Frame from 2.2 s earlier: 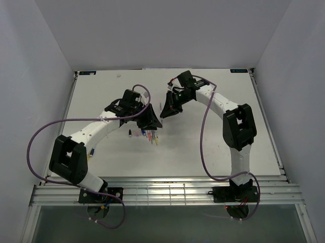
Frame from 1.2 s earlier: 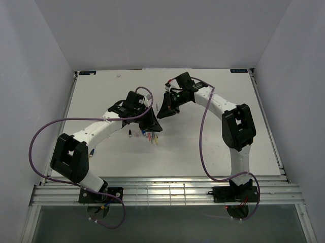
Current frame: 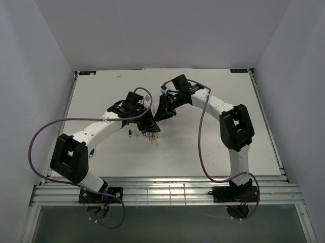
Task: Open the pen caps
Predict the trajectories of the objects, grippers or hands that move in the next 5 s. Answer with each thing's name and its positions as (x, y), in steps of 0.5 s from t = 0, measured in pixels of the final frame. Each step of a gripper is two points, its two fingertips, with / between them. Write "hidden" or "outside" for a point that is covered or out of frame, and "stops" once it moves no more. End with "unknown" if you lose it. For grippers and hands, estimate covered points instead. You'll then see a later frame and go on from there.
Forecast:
slim grey-purple pen: (155, 117) (155, 116) (157, 111) (163, 116) (166, 129) (164, 133) (163, 134) (163, 136) (161, 135) stops
translucent pale purple cap: hidden hidden hidden (141, 144) (129, 143) (125, 140) (124, 136) stops
robot's left gripper: (159, 131)/(160, 130) (155, 132)/(155, 131) (155, 146)/(155, 146) (143, 142)/(144, 141) (128, 143)/(128, 143) (123, 141)/(124, 141) (124, 136)/(125, 136) (123, 137)/(126, 136) (123, 137)/(127, 135) (117, 139)/(129, 133) (109, 130)/(122, 124)
robot's right gripper: (153, 120)/(154, 121) (150, 120)/(150, 120) (151, 94)/(151, 95) (163, 119)/(163, 119) (165, 131)/(166, 132) (165, 133)/(165, 134) (163, 134)/(163, 134) (163, 136)/(163, 136) (161, 133)/(163, 134) stops

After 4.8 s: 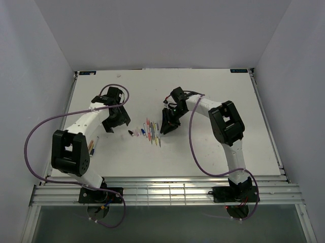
robot's left gripper: (113, 131)/(126, 125) (95, 130)/(107, 125) (92, 129)/(103, 123) (87, 139)/(96, 130) (83, 144)/(87, 132) (86, 151)/(87, 141) (84, 152)/(84, 142) (86, 151)/(84, 143) (86, 151)/(85, 144) stops
robot's right gripper: (161, 133)/(163, 133) (158, 138)/(161, 138) (157, 138)/(159, 139) (157, 138)/(160, 139) (158, 138)/(160, 138) (158, 138)/(160, 138) (158, 139)/(161, 139) stops

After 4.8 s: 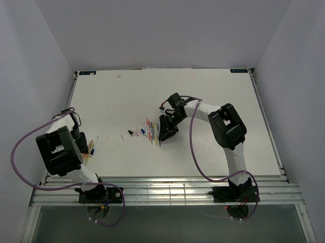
orange highlighter: (88, 149) (87, 149) (87, 149) (85, 145) (83, 140) (84, 133) (105, 125) (125, 117) (142, 111) (139, 113) (138, 114)
orange highlighter cap: (91, 143) (90, 142) (92, 144) (91, 142) (89, 137) (90, 130) (108, 120) (126, 110) (140, 102) (137, 105) (135, 106)
robot's left gripper: (87, 153)/(85, 146) (87, 153)/(85, 147) (86, 152)/(85, 148) (83, 147)/(82, 145) (82, 144)/(82, 144) (81, 134)/(81, 133) (93, 110)/(93, 109) (127, 102)/(128, 101) (143, 112)/(144, 112) (139, 114)/(140, 113) (137, 113)/(138, 113)
robot's right gripper: (159, 140)/(161, 140) (160, 140)/(162, 141) (160, 140)/(162, 141) (160, 140)/(162, 141) (161, 141)/(163, 141) (161, 140)/(163, 140) (161, 135)/(163, 135) (155, 126)/(158, 128) (154, 117)/(157, 120) (144, 113)/(146, 115) (139, 116)/(141, 118)

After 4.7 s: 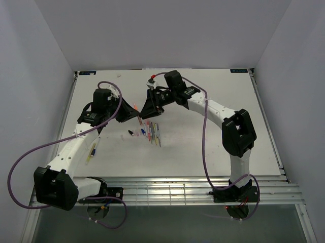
orange highlighter: (138, 114) (138, 113) (138, 112) (138, 112) (140, 116) (142, 121) (141, 120) (142, 118) (143, 117) (143, 128) (146, 128)
orange highlighter cap: (135, 106) (135, 105) (135, 104) (135, 104) (137, 108) (139, 113) (137, 112) (138, 110) (139, 108) (127, 101) (119, 101)
robot's left gripper: (138, 113)/(139, 113) (137, 110)/(138, 110) (138, 110)/(139, 110) (138, 109)/(139, 109) (135, 111)/(140, 106) (135, 110)/(140, 106) (136, 112)/(141, 108) (138, 110)/(139, 109) (139, 106)/(140, 105) (134, 107)/(135, 106) (118, 95)/(119, 94)
robot's right gripper: (139, 116)/(142, 117) (140, 119)/(143, 121) (137, 118)/(139, 119) (137, 119)/(137, 120) (139, 124)/(139, 124) (141, 127)/(141, 128) (139, 127)/(140, 127) (138, 127)/(139, 127) (143, 124)/(144, 124) (141, 127)/(142, 127) (142, 137)/(143, 137)

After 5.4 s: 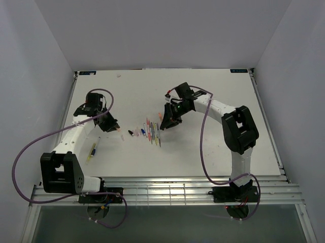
translucent pale purple cap: (122, 138) (122, 138) (122, 138) (125, 135) stops
orange highlighter: (162, 122) (165, 125) (167, 128) (166, 130) (161, 133) (161, 133) (161, 133) (161, 133) hidden hidden hidden
orange highlighter cap: (118, 129) (119, 136) (119, 144) (122, 138) (124, 136) (124, 136) (122, 137) (119, 139) stops
robot's left gripper: (117, 128)/(118, 127) (118, 139)/(119, 138) (120, 144)/(121, 143) (122, 137)/(123, 136) (123, 136)/(126, 134) (122, 137)/(127, 133) (116, 138)/(123, 133) (100, 136)/(106, 132) (87, 148)/(91, 144) (87, 150)/(90, 143) (89, 153)/(88, 147)
robot's right gripper: (160, 129)/(161, 129) (166, 133)/(167, 133) (166, 134)/(167, 134) (165, 135)/(166, 135) (164, 137)/(167, 137) (163, 136)/(166, 137) (161, 134)/(165, 134) (157, 137)/(160, 138) (155, 140)/(158, 141) stops

